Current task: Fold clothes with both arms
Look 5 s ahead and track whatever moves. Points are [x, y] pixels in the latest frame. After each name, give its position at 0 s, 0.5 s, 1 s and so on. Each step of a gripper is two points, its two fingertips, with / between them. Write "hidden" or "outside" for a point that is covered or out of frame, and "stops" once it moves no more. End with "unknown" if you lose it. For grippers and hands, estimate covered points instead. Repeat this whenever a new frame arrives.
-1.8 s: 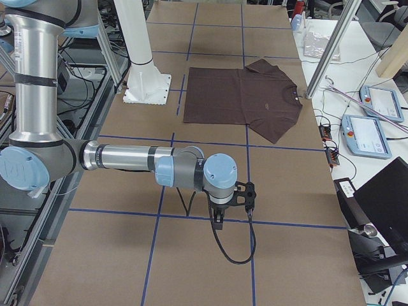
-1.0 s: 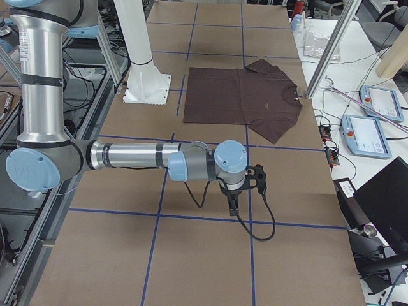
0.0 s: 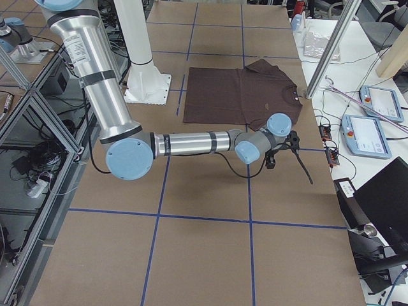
robot's left gripper: outside/[251, 5] [257, 2]/[253, 8] [257, 5]/[254, 11] [257, 5]/[253, 11] [257, 5]/[253, 11] [257, 5]/[254, 11] [258, 5]/[255, 11] [258, 4]/[255, 10] [259, 4]/[255, 10] [260, 4]/[256, 10] [264, 19]/[263, 24]
robot's right gripper: [262, 154]/[265, 172] [273, 127]/[273, 142] [276, 127]/[276, 141] [275, 133]/[277, 146] [274, 135]/[275, 146] [274, 138]/[274, 145] [275, 137]/[275, 137] [280, 114]/[280, 114] [273, 98]/[273, 98] [269, 96]/[271, 100] [268, 89]/[270, 101]

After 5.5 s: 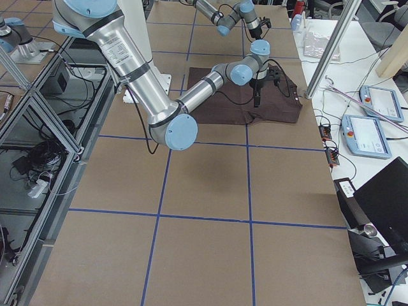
robot's left gripper: [261, 47]/[263, 53] [262, 53]/[265, 59] [264, 54]/[267, 60] [264, 55]/[266, 62] [262, 57]/[265, 63] [263, 59]/[264, 63] [264, 60]/[264, 60] [270, 61]/[270, 61] [270, 73]/[270, 74] [265, 72]/[268, 77] [247, 58]/[249, 64]
robot's right gripper: [255, 94]/[256, 107] [252, 98]/[253, 110] [250, 101]/[251, 113] [250, 101]/[251, 114] [251, 100]/[252, 114] [251, 100]/[252, 113] [251, 99]/[252, 113] [251, 99]/[253, 112] [252, 99]/[253, 112] [252, 100]/[253, 113] [232, 103]/[231, 117]

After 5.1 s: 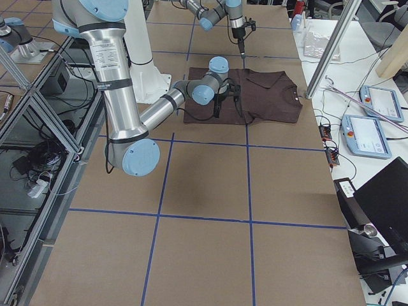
robot's left gripper: [245, 55]/[246, 61] [239, 49]/[239, 54] [239, 48]/[239, 53] [239, 48]/[239, 53] [239, 48]/[239, 53] [239, 48]/[239, 53] [239, 48]/[239, 54] [237, 49]/[238, 55] [207, 64]/[210, 69] [194, 62]/[198, 68] [189, 64]/[193, 71]
robot's right gripper: [226, 103]/[224, 117] [194, 107]/[191, 120] [185, 113]/[182, 124] [184, 115]/[181, 126] [185, 117]/[182, 128] [185, 120]/[183, 127] [185, 120]/[185, 121] [187, 118]/[187, 118] [190, 111]/[190, 111] [192, 106]/[192, 106] [192, 104]/[192, 104]

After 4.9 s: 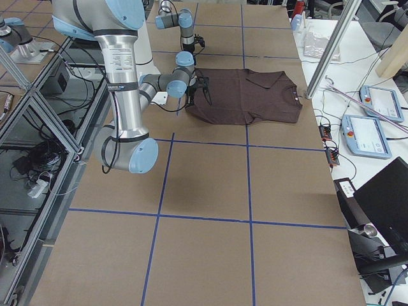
dark brown T-shirt: [242, 96] [242, 96] [242, 95] [237, 93] [232, 90] [232, 89] [234, 89] [241, 89] [247, 89] stops
robot's left gripper: [189, 63]/[193, 70] [189, 65]/[192, 72] [190, 69]/[191, 70] [190, 68]/[191, 68] [186, 55]/[186, 55] [176, 49]/[176, 49] [195, 49]/[195, 49] [229, 49]/[229, 49] [239, 49]/[239, 49] [248, 52]/[249, 52] [259, 51]/[259, 51]
robot's right gripper: [192, 104]/[192, 104] [193, 104]/[193, 104] [193, 103]/[193, 103] [193, 103]/[193, 103] [187, 97]/[187, 97] [177, 91]/[177, 91] [197, 91]/[197, 91] [233, 91]/[233, 91] [257, 97]/[257, 97] [265, 102]/[265, 102] [271, 98]/[271, 98]

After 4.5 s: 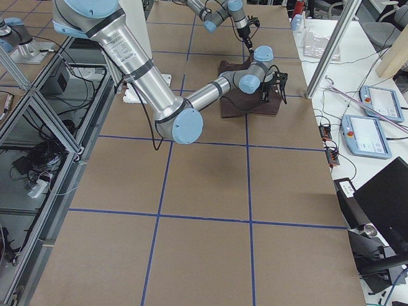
dark brown T-shirt: [249, 89] [250, 89] [251, 89] [251, 89] [251, 89] [251, 90] [251, 90] [251, 90] [249, 91] [243, 94] [219, 105]
robot's left gripper: [249, 52]/[249, 52] [259, 51]/[259, 51] [262, 51]/[263, 51] [263, 52]/[263, 52] [263, 52]/[263, 53] [262, 50]/[265, 53] [260, 46]/[265, 51] stops
robot's right gripper: [266, 101]/[266, 101] [271, 99]/[271, 99] [277, 100]/[276, 100] [277, 100]/[277, 100] [275, 98]/[275, 99] [275, 93]/[273, 103] [253, 99]/[250, 112] [235, 107]/[232, 119] [231, 111]/[230, 117] [223, 115]/[223, 115] [181, 118]/[181, 119]

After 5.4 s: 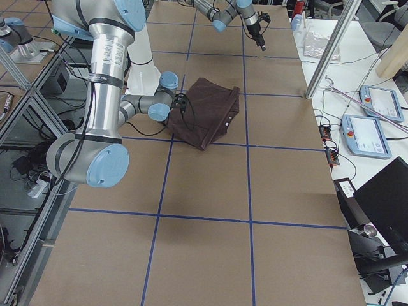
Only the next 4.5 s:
dark brown T-shirt: [202, 112] [202, 112] [202, 112] [202, 112] [204, 111] [209, 107] [214, 103] [220, 99] [228, 96] [234, 94]
robot's left gripper: [259, 46]/[264, 51] [234, 59]/[239, 63] [200, 74]/[206, 78] [195, 77]/[201, 82] [196, 79]/[201, 82] [199, 81]/[199, 81] [208, 77]/[208, 77] [239, 68]/[239, 68] [264, 73]/[264, 73] [269, 70]/[271, 73]
robot's right gripper: [163, 117]/[163, 119] [180, 105]/[178, 117] [194, 97]/[191, 113] [196, 98]/[193, 113] [196, 98]/[193, 113] [196, 98]/[193, 113] [197, 98]/[193, 114] stops

